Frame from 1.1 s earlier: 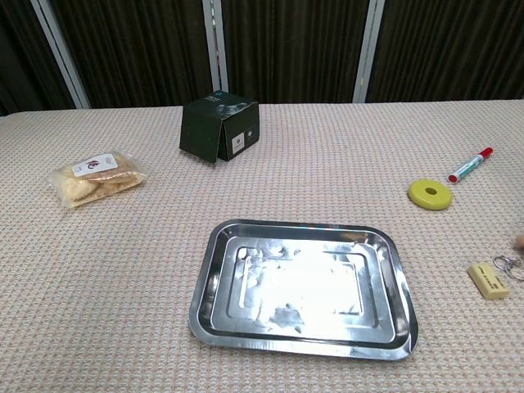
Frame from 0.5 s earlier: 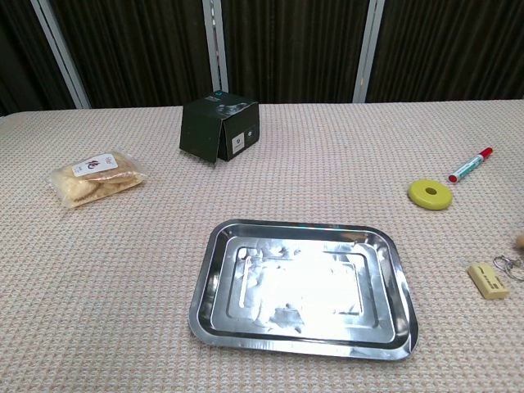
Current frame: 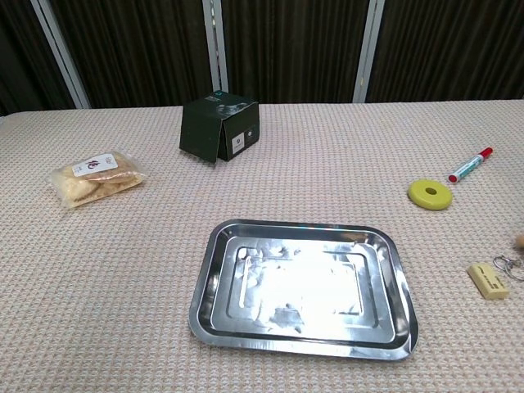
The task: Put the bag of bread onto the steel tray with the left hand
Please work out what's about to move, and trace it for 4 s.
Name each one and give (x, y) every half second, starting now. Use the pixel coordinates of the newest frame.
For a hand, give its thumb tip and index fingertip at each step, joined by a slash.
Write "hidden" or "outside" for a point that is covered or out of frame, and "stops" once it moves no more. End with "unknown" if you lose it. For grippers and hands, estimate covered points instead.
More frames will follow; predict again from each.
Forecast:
clear bag of bread: (98, 178) (98, 178) (98, 178) (99, 173) (131, 153) (198, 178) (250, 237) (259, 276) (259, 276)
left robot hand: outside outside (56, 199)/(90, 133) (79, 190)/(98, 150) (119, 159)/(125, 131) (180, 181)/(196, 149) (226, 224)/(265, 160) (156, 199)/(208, 100) (41, 143)/(83, 52)

